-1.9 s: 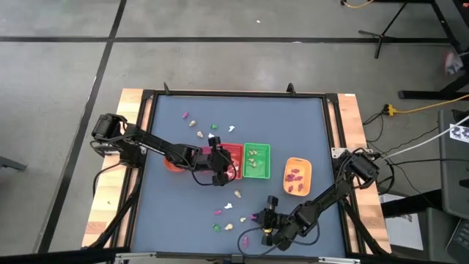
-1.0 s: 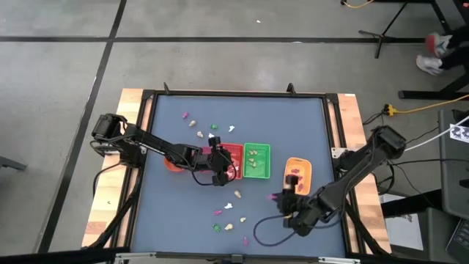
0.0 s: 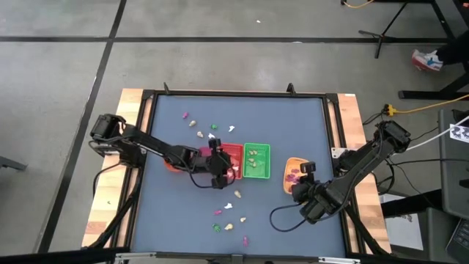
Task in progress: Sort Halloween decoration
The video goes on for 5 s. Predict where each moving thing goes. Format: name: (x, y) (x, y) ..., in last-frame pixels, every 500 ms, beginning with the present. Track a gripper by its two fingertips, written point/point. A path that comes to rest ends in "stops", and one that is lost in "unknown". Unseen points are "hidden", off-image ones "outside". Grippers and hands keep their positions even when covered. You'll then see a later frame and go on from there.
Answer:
purple toy: (218, 213) (218, 213) (218, 213) (218, 213) (218, 213) (218, 213) hidden hidden hidden (242, 192) (248, 187)
robot's left gripper: (233, 157)/(234, 165) (236, 180)/(235, 188) (225, 202)/(224, 210) (220, 211)/(220, 218) (219, 210)/(220, 218) (218, 212)/(218, 217) (218, 213)/(218, 215) (219, 212)/(219, 214) (227, 204)/(227, 205) (244, 193)/(243, 194) (249, 189)/(249, 191)
robot's right gripper: (298, 183)/(298, 181) (301, 184)/(300, 179) (301, 186)/(300, 177) (301, 186)/(300, 178) (301, 187)/(300, 178) (301, 187)/(300, 178) (301, 187)/(300, 178) (301, 186)/(299, 178) (287, 180)/(284, 173) (270, 182)/(267, 177) (255, 189)/(250, 184)

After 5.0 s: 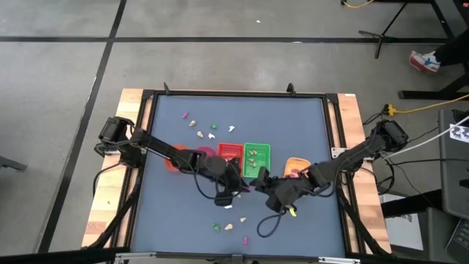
robot's left gripper: (249, 189)/(249, 191) (252, 188)/(252, 189) (253, 187)/(252, 189) (253, 187)/(252, 189) (254, 182)/(253, 189) (253, 182)/(252, 190) (253, 182)/(252, 190) (253, 182)/(251, 190) (250, 188)/(249, 195) (240, 203)/(238, 210) (225, 222)/(222, 229)
robot's right gripper: (255, 189)/(250, 184) (255, 190)/(250, 185) (253, 189)/(251, 186) (253, 188)/(252, 187) (253, 188)/(252, 187) (268, 181)/(267, 180) (286, 181)/(285, 179) (292, 183)/(291, 180) stops

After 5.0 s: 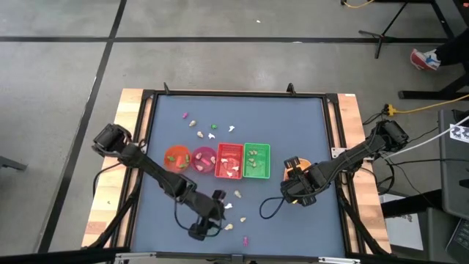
green toy: (216, 228) (216, 228) (216, 228) (216, 228) (216, 228) (214, 227) (204, 201) hidden hidden hidden hidden
robot's left gripper: (225, 222)/(222, 229) (220, 225)/(216, 233) (219, 225)/(215, 232) (219, 226)/(216, 231) (217, 228)/(216, 230) (217, 227)/(216, 229) (207, 203)/(206, 205) (187, 165)/(187, 167) (182, 154)/(182, 156) (182, 152)/(183, 157) (184, 142)/(187, 151)
robot's right gripper: (293, 184)/(290, 178) (293, 185)/(290, 178) (290, 186)/(287, 180) (286, 188)/(283, 182) (280, 191)/(278, 185) stops

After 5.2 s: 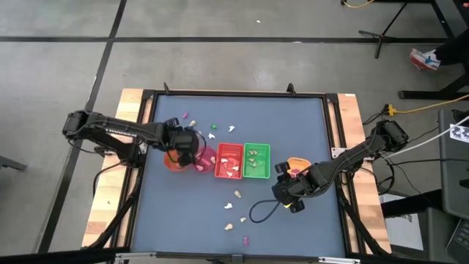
robot's left gripper: (185, 136)/(188, 145) (191, 117)/(196, 124) (190, 113)/(195, 119) (192, 121)/(197, 127) (192, 121)/(196, 126) (193, 122)/(195, 124) (194, 122)/(195, 124) (201, 123)/(202, 125) (202, 138)/(203, 140) (204, 149)/(205, 151) (205, 149)/(205, 151)

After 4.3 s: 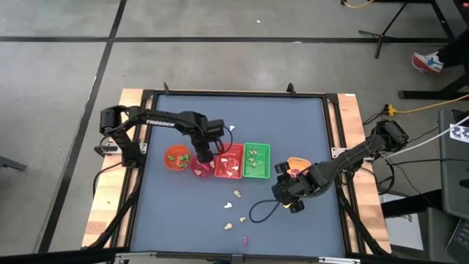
robot's left gripper: (204, 147)/(204, 149) (205, 148)/(205, 150) (206, 150)/(206, 153) (207, 162)/(207, 165) (207, 154)/(207, 160) (210, 150)/(211, 156) (215, 134)/(216, 139) (214, 126)/(216, 133) (211, 127)/(215, 133) stops

